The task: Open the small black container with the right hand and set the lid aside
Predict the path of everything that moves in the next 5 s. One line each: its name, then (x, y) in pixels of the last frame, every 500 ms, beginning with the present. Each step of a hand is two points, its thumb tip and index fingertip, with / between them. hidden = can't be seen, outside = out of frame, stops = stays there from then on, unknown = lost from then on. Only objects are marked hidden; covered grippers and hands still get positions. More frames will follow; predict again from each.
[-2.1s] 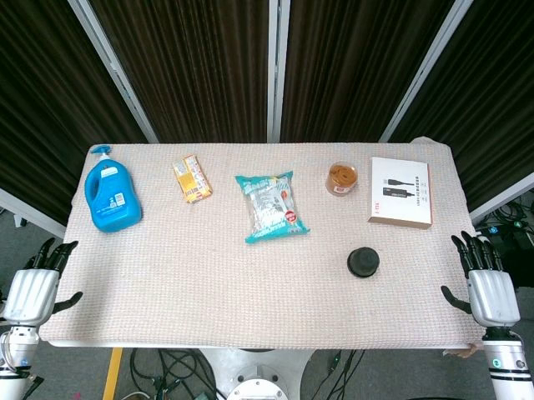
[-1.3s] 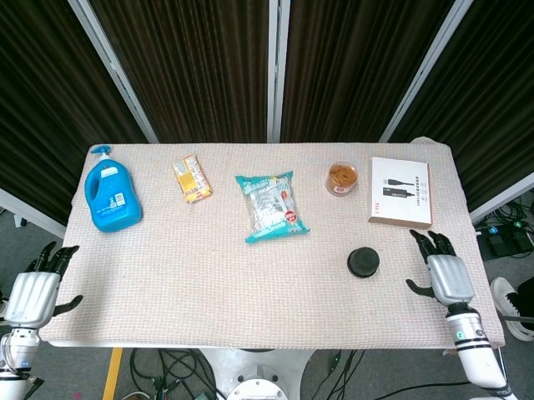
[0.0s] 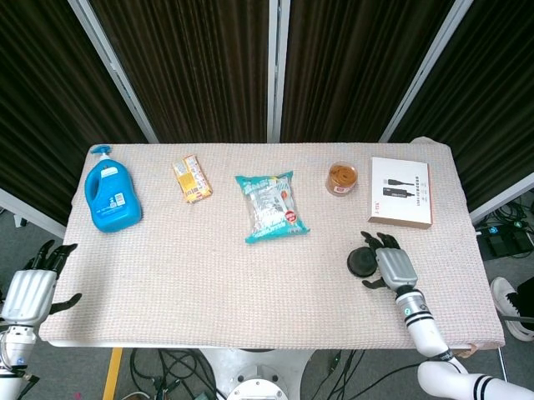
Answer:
black container lid: (364, 262) (364, 262) (364, 262) (364, 262) (364, 262) (361, 250) (359, 233) (368, 225) (386, 220) (365, 225) (356, 235)
black container base with dice: (362, 261) (362, 261) (362, 261) (362, 261) (362, 261) (360, 249) (358, 232) (366, 224) (384, 219) (365, 224) (356, 234)
left robot hand: (80, 294)/(77, 245) (75, 293)/(68, 243) (73, 292)/(67, 242) (73, 293)/(67, 243) (73, 294)/(67, 244) (71, 293)/(64, 243) stops
right robot hand: (363, 282)/(361, 232) (360, 279)/(361, 230) (360, 278)/(360, 231) (358, 278)/(359, 232) (357, 276)/(359, 230) (356, 266)/(357, 224) (354, 252)/(355, 213) (359, 245)/(366, 200) (373, 240)/(386, 192) (361, 244)/(363, 203) (355, 253)/(347, 219)

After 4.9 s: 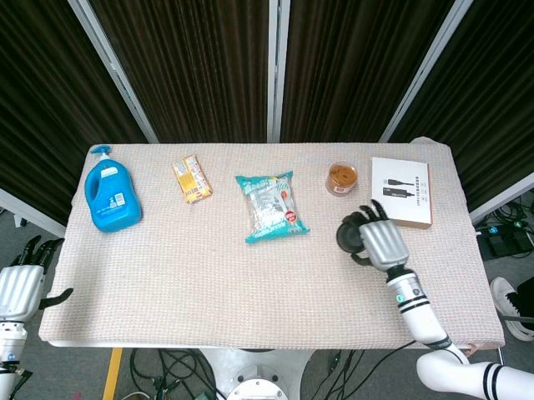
black container lid: (352, 236) (370, 232) (357, 242) (357, 242) (332, 254) (358, 258) (367, 262) (362, 267) stops
black container base with dice: (352, 235) (370, 230) (357, 240) (357, 240) (332, 252) (357, 257) (366, 262) (360, 267) stops
right robot hand: (351, 254)/(344, 220) (370, 251)/(362, 215) (356, 261)/(348, 224) (356, 261)/(348, 225) (333, 273)/(322, 238) (357, 276)/(349, 242) (366, 279)/(358, 243) (361, 282)/(351, 240) (361, 283)/(351, 235) (361, 282)/(353, 233) (363, 279)/(356, 229)

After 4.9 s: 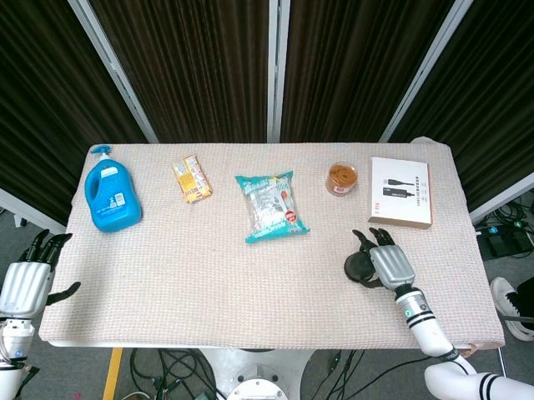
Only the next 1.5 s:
black container lid: (360, 266) (374, 260) (393, 262) (396, 263)
right robot hand: (360, 280)/(353, 230) (373, 274)/(370, 223) (391, 277)/(391, 226) (395, 277)/(395, 225)

